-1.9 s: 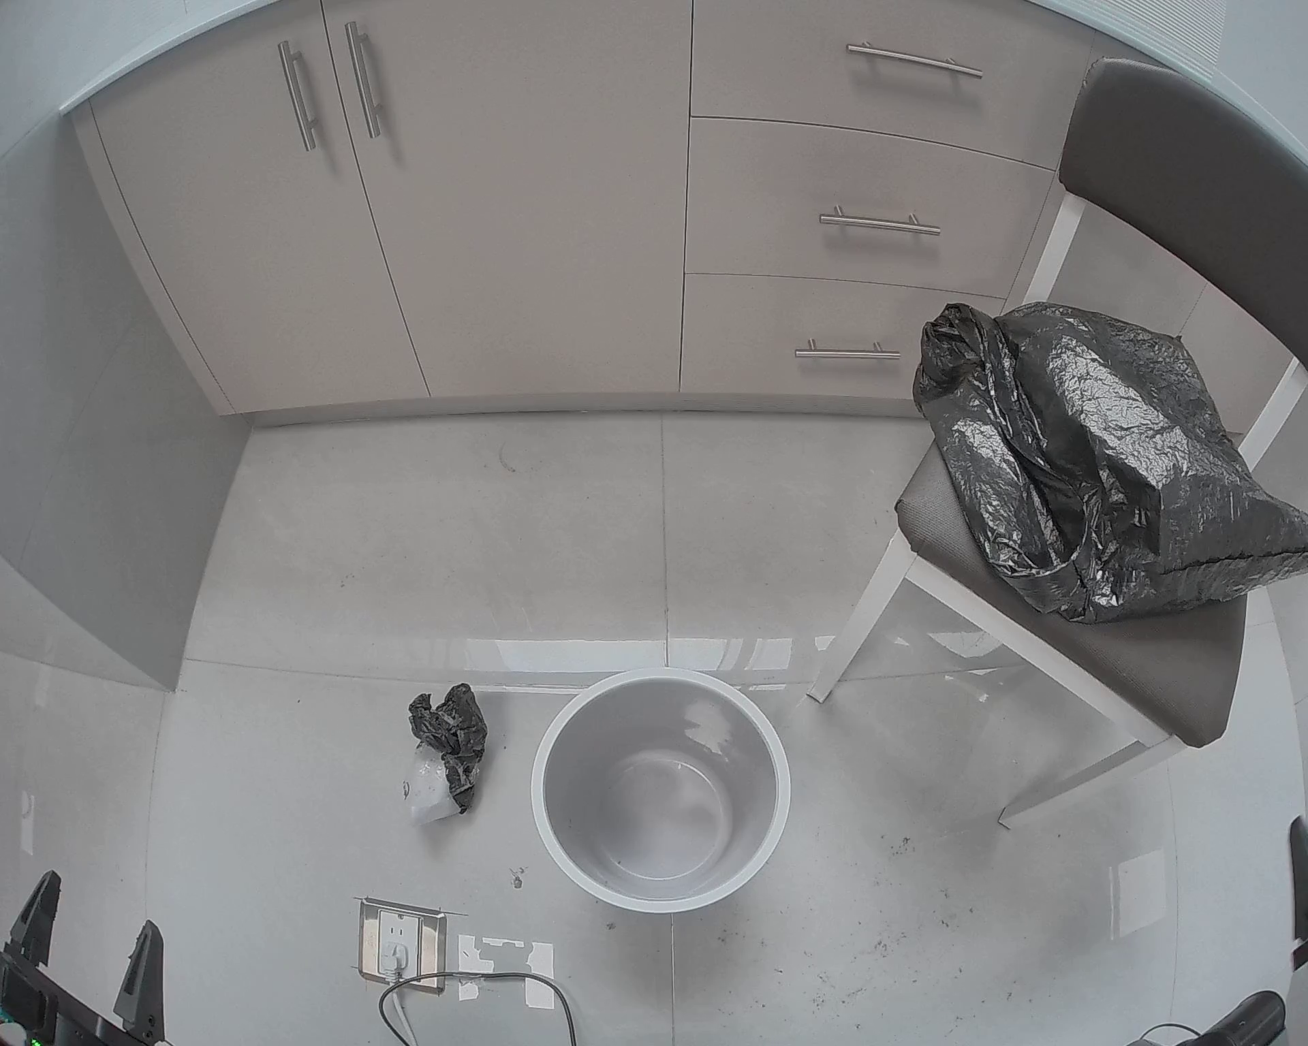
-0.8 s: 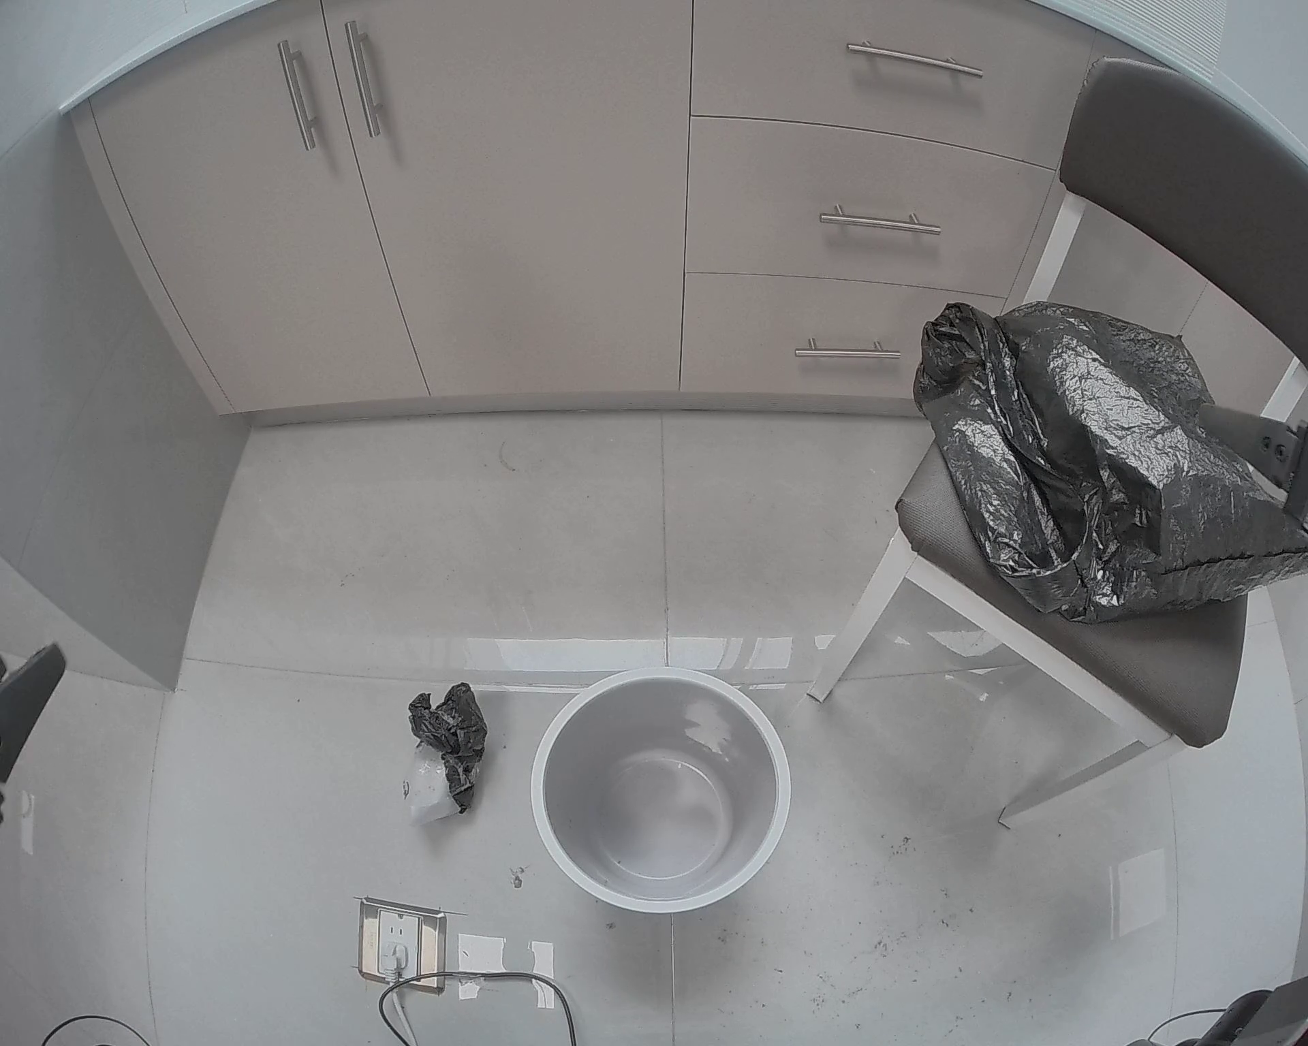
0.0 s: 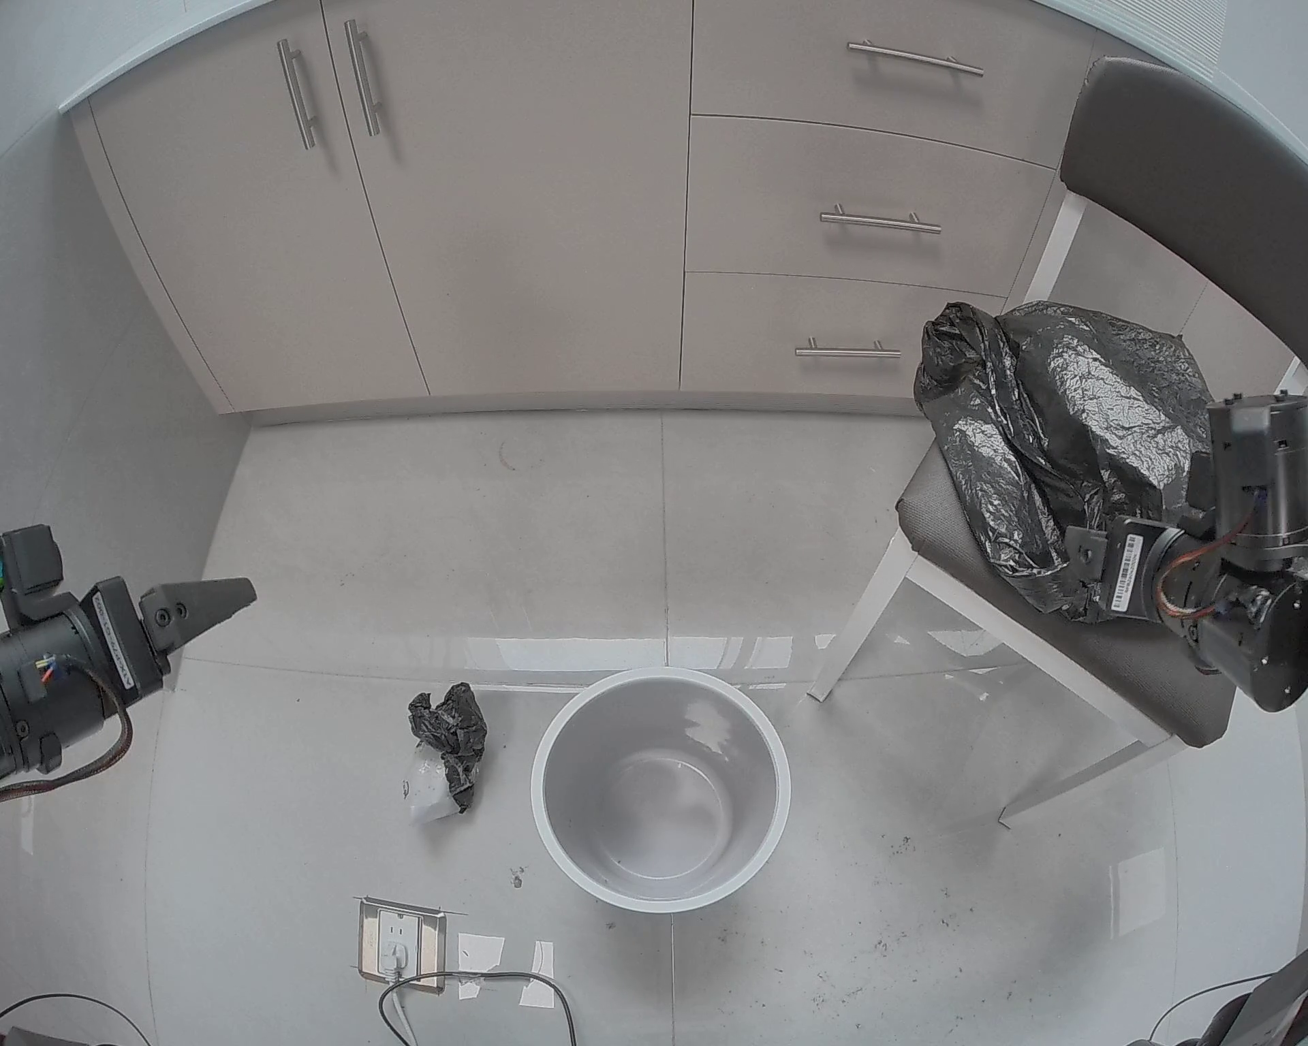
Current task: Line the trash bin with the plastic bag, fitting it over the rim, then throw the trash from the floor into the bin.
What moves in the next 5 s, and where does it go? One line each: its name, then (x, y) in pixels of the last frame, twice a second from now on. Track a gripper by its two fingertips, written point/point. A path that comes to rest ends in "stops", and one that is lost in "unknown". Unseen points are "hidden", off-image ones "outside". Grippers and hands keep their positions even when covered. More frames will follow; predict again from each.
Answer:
black plastic trash bag: (1095, 462) (1095, 462) (1095, 462) (1095, 462) (1095, 462) (1095, 462) (1085, 460) (1055, 483) (1032, 595) (999, 570) (907, 535)
robot's left gripper: (171, 642)/(248, 591) (185, 658)/(265, 610) (234, 638)/(313, 595) (338, 704)/(427, 678) (384, 729)/(465, 699) (384, 733)/(465, 703) (380, 744)/(461, 715) (382, 749)/(461, 726) (410, 770)/(483, 755) (445, 765)/(521, 754) (464, 753)/(543, 740)
robot's right gripper: (1076, 527)/(1185, 547) (1023, 532)/(1134, 549) (1038, 523)/(1146, 543) (1053, 515)/(1158, 536) (1046, 516)/(1150, 538) (1082, 529)/(1114, 536) (1105, 523)/(1111, 524) (1134, 499)/(1139, 501) (1202, 547)/(1204, 549) (1101, 396)/(1103, 400) (959, 335)/(964, 338)

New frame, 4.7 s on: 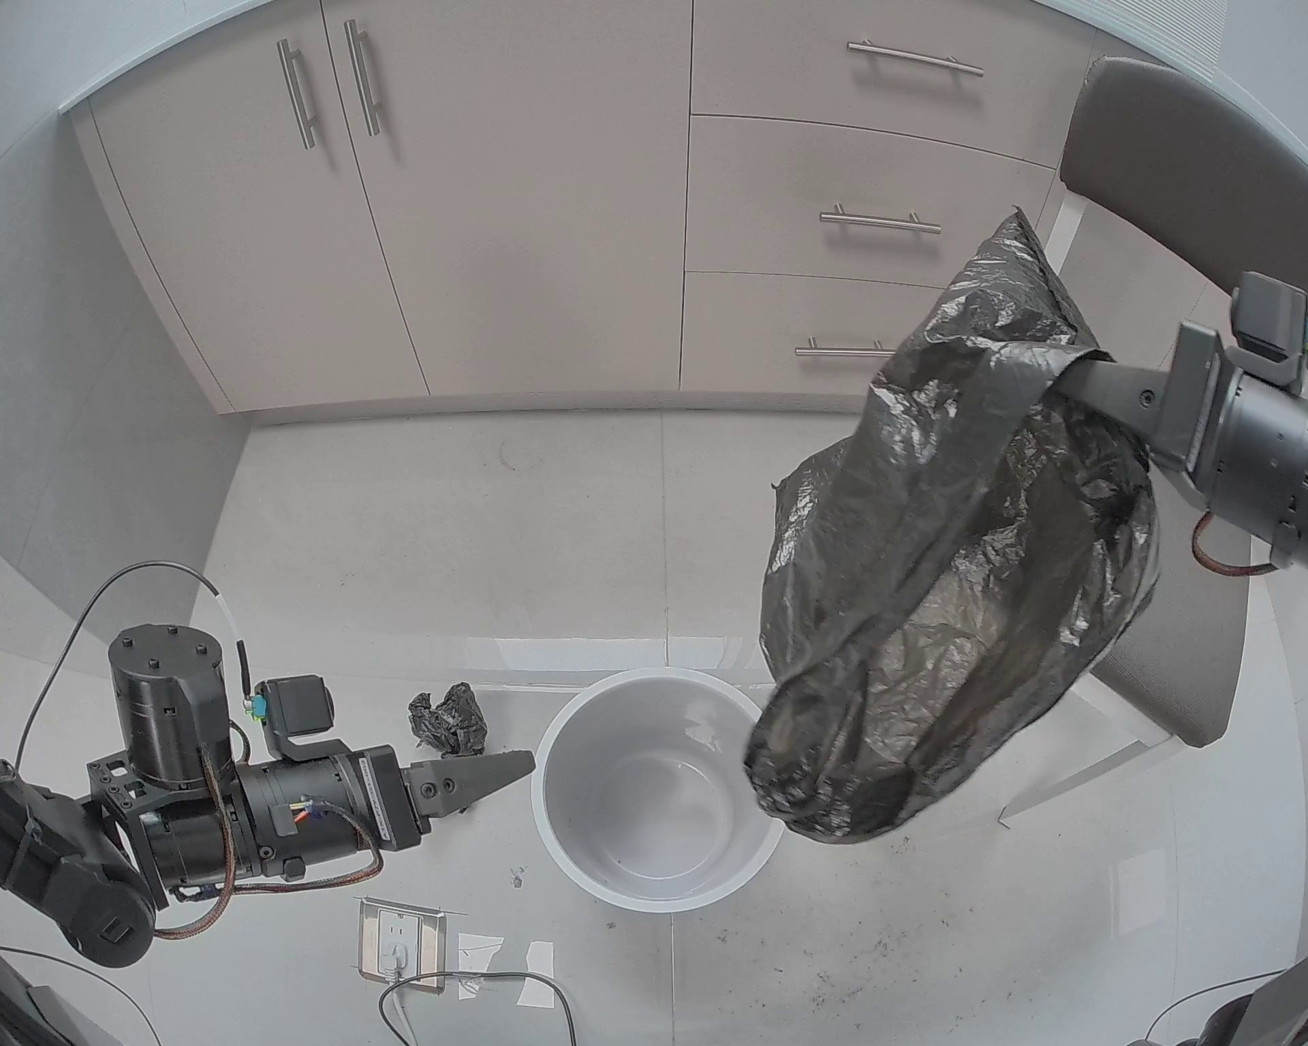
black plastic trash bag: (952, 556) (877, 522) (801, 495) (744, 492) (737, 485) (732, 498) (697, 533) (654, 642) (679, 666) (704, 691) (714, 711)
robot's left gripper: (450, 772)/(527, 761) (489, 740)/(568, 727) (597, 732)/(684, 734) (603, 733)/(694, 727) (589, 714)/(681, 702) (642, 714)/(648, 714) (609, 680)/(614, 679) (593, 797)/(597, 796) (660, 774)/(664, 772) (717, 825)/(722, 823) (679, 913)/(685, 912)
robot's right gripper: (1042, 357)/(1046, 360) (909, 319)/(915, 322) (801, 268)/(808, 271) (740, 268)/(748, 271) (757, 287)/(765, 290) (767, 280)/(775, 284) (772, 392)/(779, 393) (760, 473)/(768, 473) (828, 327)/(836, 329) (826, 373)/(834, 373) (779, 523)/(788, 520)

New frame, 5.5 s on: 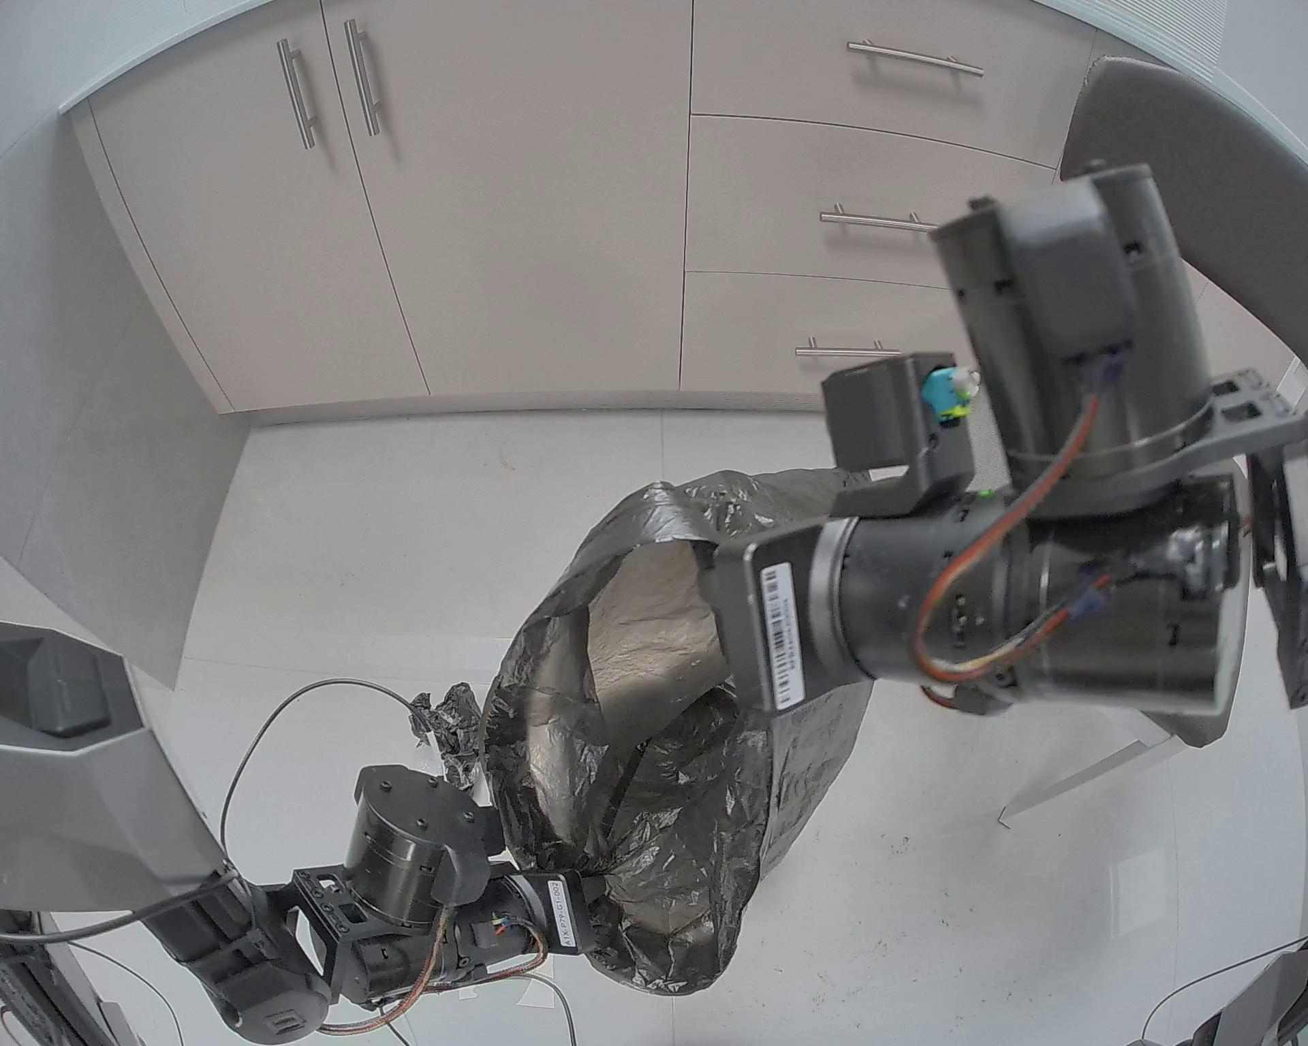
black plastic trash bag: (666, 713) (637, 732) (635, 731) (641, 720) (648, 720) (654, 726) (659, 732) (665, 740) stops
robot's left gripper: (596, 883)/(602, 883) (554, 866)/(560, 866) (533, 834)/(538, 833) (552, 804)/(557, 803) (553, 797)/(559, 797) (530, 797)/(535, 796) (489, 813)/(564, 808) (474, 811)/(567, 803) (471, 790)/(566, 780) (505, 810)/(600, 805) (474, 762)/(569, 747)
robot's right gripper: (701, 572)/(710, 570) (681, 690)/(689, 687) (680, 667)/(687, 664) (687, 650)/(693, 648) (723, 674)/(729, 671) (783, 684)/(789, 681) (786, 694)/(791, 692) (783, 697)/(788, 695) (718, 718)/(732, 710) (617, 719)/(737, 662) (625, 718)/(746, 662)

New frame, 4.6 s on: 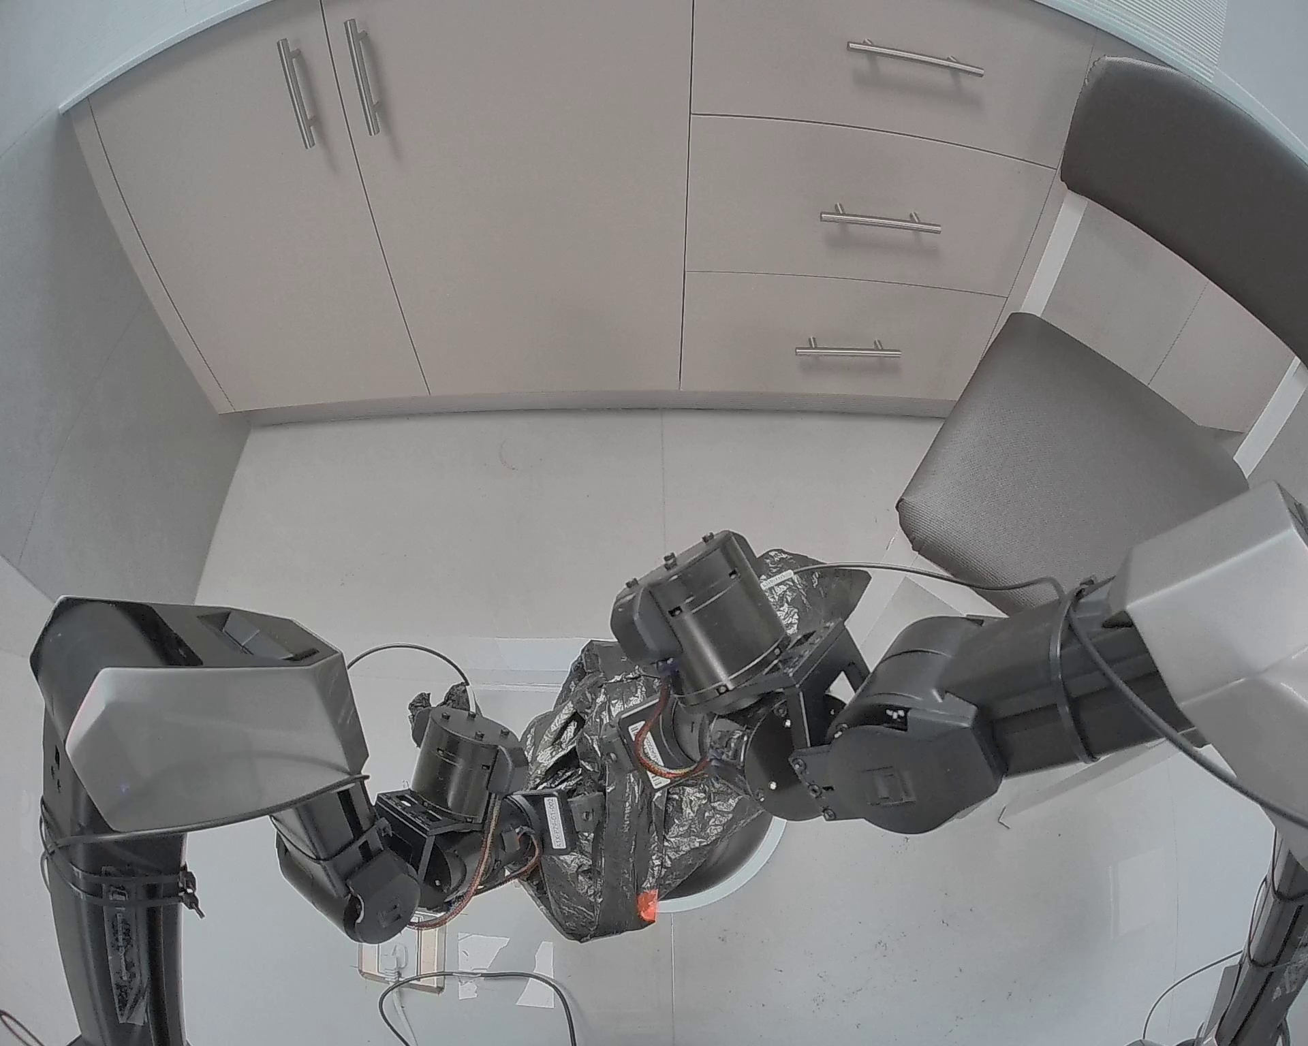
robot's left gripper: (504, 805)/(599, 799) (483, 750)/(574, 732) (568, 713)/(624, 662) (594, 718)/(650, 673) (615, 723)/(651, 703) (627, 729)/(630, 727) (596, 772)/(599, 771) (536, 780)/(537, 778) (533, 798)/(534, 796) stops
robot's right gripper: (614, 718)/(734, 662) (627, 715)/(748, 659) (640, 687)/(770, 631) (634, 659)/(768, 607) (625, 660)/(760, 608) (615, 643)/(753, 595) (628, 654)/(763, 605) (665, 599)/(790, 560) (697, 541)/(811, 511) (717, 520)/(834, 515) (772, 506)/(886, 543)

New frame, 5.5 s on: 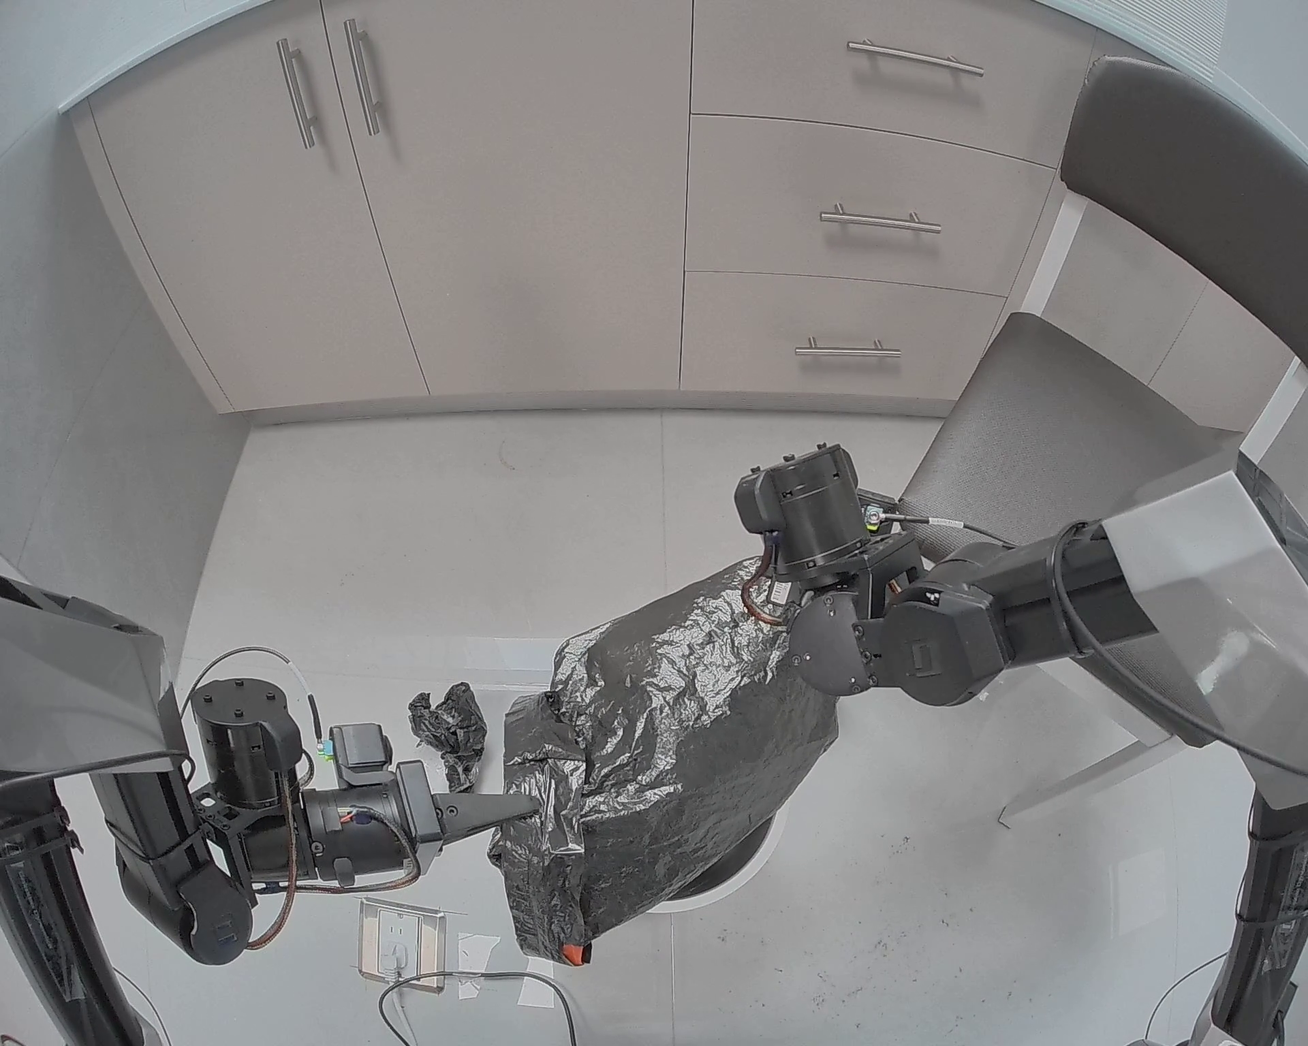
black plastic trash bag: (662, 748) (662, 754) (662, 760) (658, 770) (653, 783) (646, 805) (641, 814) (634, 815) (634, 815) (637, 812) (645, 813)
robot's right gripper: (796, 540)/(906, 573) (765, 525)/(871, 555) (763, 549)/(865, 576) (805, 573)/(814, 575) (766, 619)/(772, 619) (721, 694)/(727, 693) (702, 745)/(708, 744) (699, 746)/(704, 744) (711, 756)/(716, 755) (700, 749)/(730, 741) (672, 736)/(768, 713)

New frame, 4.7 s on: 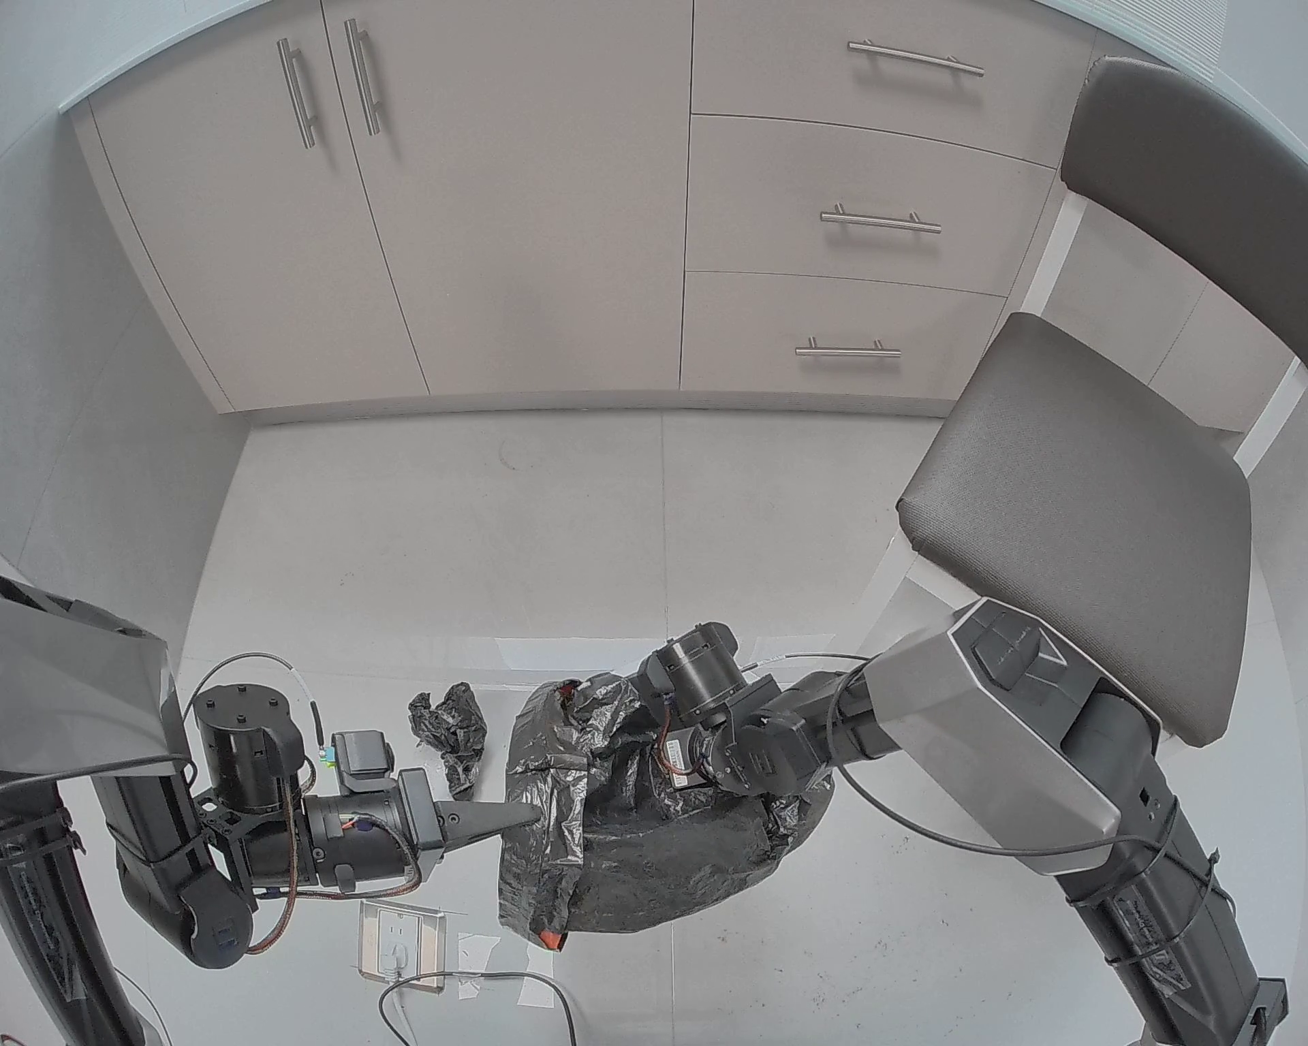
robot's left gripper: (533, 815)/(534, 814) (533, 816)/(534, 814) (532, 815)/(534, 813) (553, 734)/(555, 733) (605, 721)/(608, 719) (630, 718)/(633, 717) (625, 725)/(628, 723) (619, 727)/(622, 726) stops
robot's right gripper: (670, 748)/(757, 727) (673, 737)/(771, 715) (676, 702)/(781, 682) (731, 723)/(860, 683) (679, 867)/(813, 792) (591, 926)/(719, 849) (551, 858)/(674, 795) (562, 786)/(681, 741) (579, 774)/(697, 732) (645, 752)/(654, 749) (690, 748)/(695, 746)

